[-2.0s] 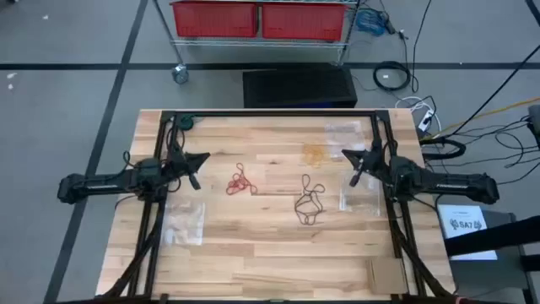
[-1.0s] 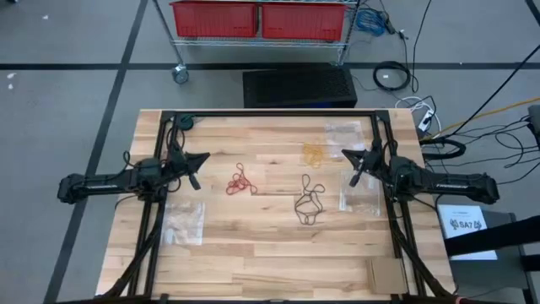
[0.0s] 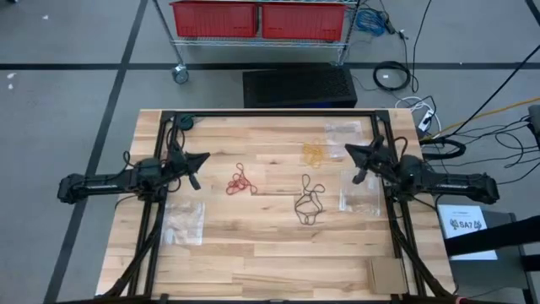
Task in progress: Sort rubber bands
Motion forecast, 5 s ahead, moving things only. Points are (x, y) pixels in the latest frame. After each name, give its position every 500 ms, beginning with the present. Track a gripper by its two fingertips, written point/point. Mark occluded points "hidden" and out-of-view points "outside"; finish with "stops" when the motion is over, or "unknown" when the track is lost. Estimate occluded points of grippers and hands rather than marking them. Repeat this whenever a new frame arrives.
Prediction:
clear plastic zip bag: (345, 139) (345, 139) (345, 139) (345, 139) (346, 139) (349, 140) hidden hidden hidden hidden (261, 181)
robot's left gripper: (211, 156)/(211, 156) (211, 156)/(211, 156) (211, 156)/(211, 156) (211, 156)/(211, 156) (211, 156)/(211, 156) (211, 156)/(211, 156) (210, 154)/(210, 154) (210, 152)/(210, 152) (214, 164)/(214, 167) (226, 172)/(226, 182) (243, 168)/(244, 178)
robot's right gripper: (345, 145)/(345, 145) (339, 152)/(339, 152) (336, 156)/(336, 155) (342, 161)/(344, 155) (340, 153)/(342, 150) (330, 154)/(330, 154) (323, 155)/(323, 155) (305, 172)/(305, 172) (277, 180)/(277, 180) (258, 173)/(258, 173) (255, 170)/(255, 170)

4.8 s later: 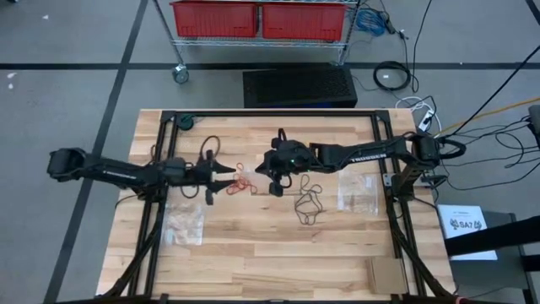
clear plastic zip bag: (261, 171) (262, 194) (261, 194) (261, 193) (262, 188) (263, 184) (263, 183) (266, 181) stops
robot's left gripper: (236, 171)/(237, 181) (248, 170)/(249, 180) (241, 171)/(242, 177) (239, 169)/(239, 171) (239, 169)/(240, 170) (240, 168)/(240, 169) (241, 176)/(240, 180) (250, 175)/(249, 184) (254, 174)/(253, 184) (250, 172)/(250, 178) (250, 173)/(250, 174)
robot's right gripper: (256, 170)/(256, 170) (256, 170)/(256, 170) (265, 206)/(265, 202) (259, 213)/(258, 209) (258, 206)/(258, 205) (255, 207)/(255, 207) (263, 191)/(263, 191) (261, 179)/(261, 179) stops

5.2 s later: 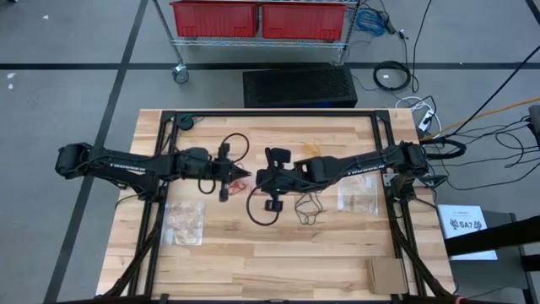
robot's right gripper: (261, 179)/(261, 177) (255, 179)/(256, 173) (254, 176)/(255, 172) (255, 175)/(255, 174) (260, 176)/(261, 176) (268, 181)/(268, 180) (277, 184)/(277, 183) (282, 186)/(282, 186) (285, 188)/(285, 187) (289, 188)/(289, 187) (289, 189)/(291, 183)

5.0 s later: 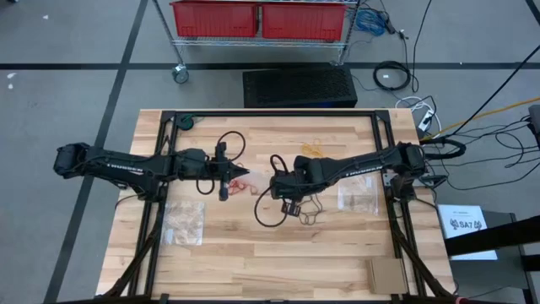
robot's left gripper: (249, 171)/(249, 171) (249, 171)/(249, 171) (249, 172)/(249, 172) (249, 172)/(249, 172) (249, 172)/(249, 172) (249, 172)/(249, 172) (249, 172)/(249, 172) (249, 174)/(249, 174) (249, 179)/(249, 179) (249, 180)/(249, 180) (257, 181)/(257, 181)
robot's right gripper: (289, 189)/(291, 184) (275, 180)/(276, 174) (266, 174)/(266, 174) (264, 176)/(264, 176) (264, 180)/(264, 180) (263, 177)/(263, 177) (261, 178)/(261, 178) (257, 184)/(257, 184) (260, 180)/(260, 180) (261, 185)/(261, 185) (262, 187)/(262, 187)

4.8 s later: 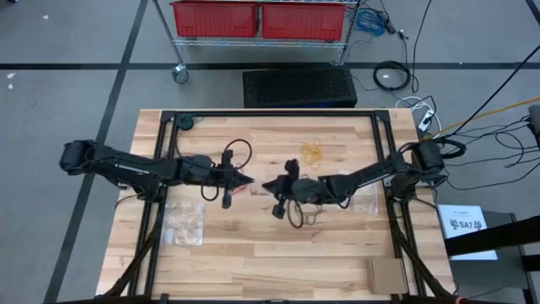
robot's right gripper: (262, 185)/(262, 185) (262, 184)/(264, 180) (257, 188)/(259, 182) (263, 183)/(265, 178) (257, 186)/(259, 181) (254, 188)/(257, 178) (256, 192)/(260, 181) (264, 188)/(267, 176) (268, 189)/(271, 177) (268, 186)/(271, 174) (284, 171)/(288, 160)

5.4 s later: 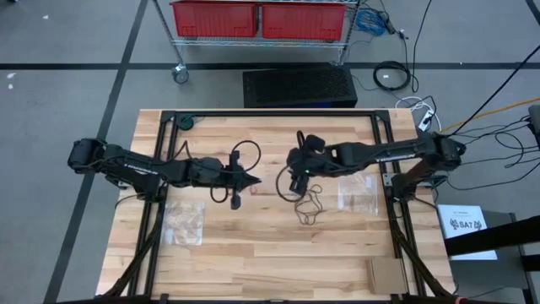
black rubber bands: (309, 201) (309, 201) (309, 201) (309, 201) (308, 202) (299, 204) (286, 196) (283, 188) (285, 184) (279, 184) (278, 183)
robot's right gripper: (289, 171)/(293, 159) (304, 199)/(307, 188) (298, 204)/(301, 194) (296, 205)/(299, 195) (298, 210)/(299, 204) (286, 214)/(286, 214) (274, 186)/(274, 186) (280, 169)/(280, 169) (279, 170)/(279, 170) (272, 178)/(272, 178) (269, 179)/(269, 179)

